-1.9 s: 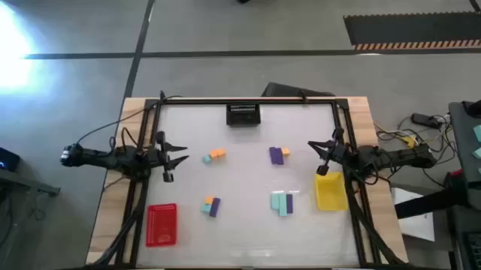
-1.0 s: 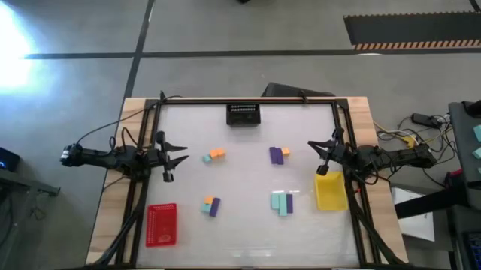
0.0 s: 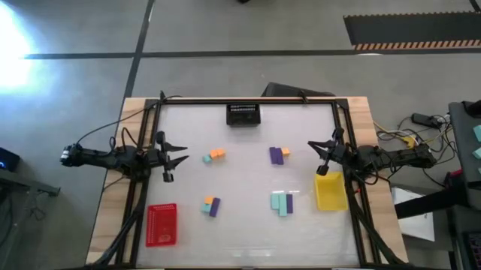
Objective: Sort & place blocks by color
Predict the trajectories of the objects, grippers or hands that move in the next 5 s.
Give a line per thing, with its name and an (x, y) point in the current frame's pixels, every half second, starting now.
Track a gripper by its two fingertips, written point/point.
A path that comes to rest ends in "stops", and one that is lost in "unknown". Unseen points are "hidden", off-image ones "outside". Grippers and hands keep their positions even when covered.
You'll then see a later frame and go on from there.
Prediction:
robot's left gripper: (188, 150)/(189, 156) (188, 150)/(189, 156) (188, 150)/(189, 156) (187, 148)/(188, 154) (184, 140)/(185, 145) (173, 131)/(174, 137) stops
robot's right gripper: (305, 145)/(305, 145) (305, 145)/(305, 145) (305, 146)/(305, 146) (306, 145)/(306, 145) (307, 143)/(307, 143) (306, 138)/(306, 138) (291, 142)/(291, 142) (267, 166)/(267, 166) (266, 194)/(266, 194) (274, 207)/(274, 207) (270, 205)/(277, 202)

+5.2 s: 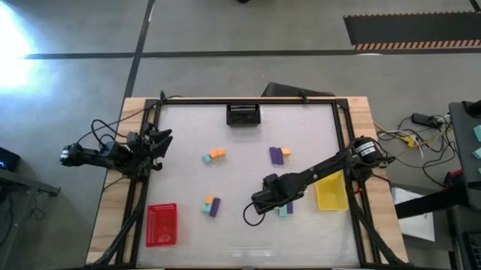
teal rectangular block: (275, 201) (275, 201) hidden hidden hidden hidden hidden hidden (239, 175) (245, 176) (253, 177)
robot's left gripper: (174, 132)/(175, 137) (174, 132)/(175, 137) (174, 132)/(175, 137) (175, 133)/(176, 138) (175, 133)/(176, 138) (175, 133)/(176, 138) (179, 135)/(180, 140) (183, 139)/(183, 144) (189, 139)/(188, 144) (222, 158)/(222, 165) (239, 170)/(241, 177)
robot's right gripper: (270, 204)/(279, 200) (267, 205)/(277, 201) (263, 204)/(273, 201) (264, 203)/(275, 201) (265, 205)/(275, 203) (266, 205)/(272, 204) (263, 202)/(268, 200) (253, 194)/(255, 189) (237, 182)/(237, 176) (247, 178)/(245, 172) (256, 181)/(254, 174)

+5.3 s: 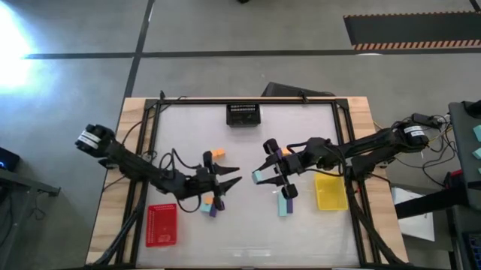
teal rectangular block: (257, 177) (255, 177) (254, 176) (253, 175) (253, 174) (237, 169) (182, 207) (161, 223) hidden hidden hidden
robot's left gripper: (240, 169)/(242, 176) (242, 167)/(246, 182) (252, 163)/(256, 180) (253, 165)/(257, 179) (255, 169)/(257, 176) (239, 163)/(243, 168) (182, 204)/(187, 207) (161, 214)/(167, 217) stops
robot's right gripper: (256, 181)/(254, 174) (254, 181)/(251, 174) (253, 180)/(251, 174) (253, 181)/(250, 174) (253, 181)/(250, 172) (264, 172)/(261, 159) (267, 169)/(265, 157) stops

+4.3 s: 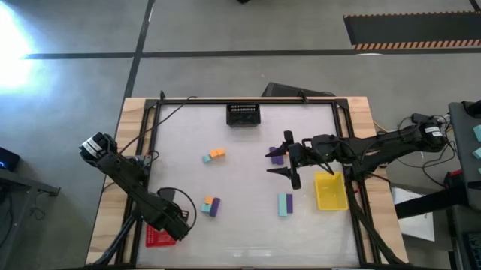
robot's left gripper: (159, 216)/(166, 218) (160, 217)/(167, 219) (160, 217)/(167, 219) (159, 218)/(170, 223) (195, 211)/(201, 221) (205, 189)/(205, 202) (208, 189)/(206, 201) (207, 192)/(206, 203) (208, 192)/(207, 204) (211, 192)/(210, 203) (209, 196)/(208, 201)

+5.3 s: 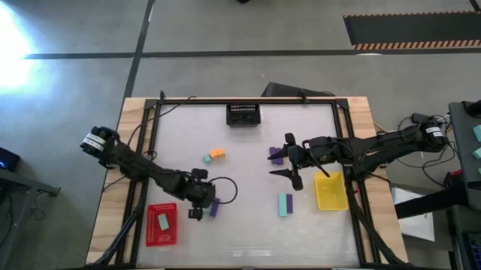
robot's left gripper: (209, 194)/(208, 200) (219, 171)/(218, 177) (233, 126)/(233, 131) (244, 111)/(244, 116) (243, 106)/(243, 110) (242, 109)/(242, 113) (242, 108)/(242, 114) (248, 117)/(248, 124) (243, 153)/(243, 162) (226, 162)/(227, 171) (221, 160)/(221, 169)
robot's right gripper: (269, 172)/(268, 160) (270, 172)/(269, 160) (271, 172)/(269, 160) (271, 172)/(269, 160) (271, 172)/(270, 160) (271, 172)/(270, 160) (271, 172)/(270, 160) (271, 172)/(271, 160) (271, 164)/(273, 154) (269, 161)/(273, 153) (260, 162)/(266, 156)

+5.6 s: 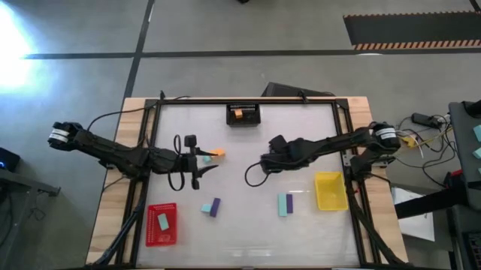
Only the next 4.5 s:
robot's right gripper: (274, 155)/(283, 150) (282, 151)/(291, 147) (282, 155)/(291, 151) (281, 155)/(290, 151) (282, 154)/(288, 152) (283, 154)/(288, 151) (284, 141)/(289, 139) (265, 125)/(270, 122) (251, 115)/(256, 113) (245, 111)/(249, 109)

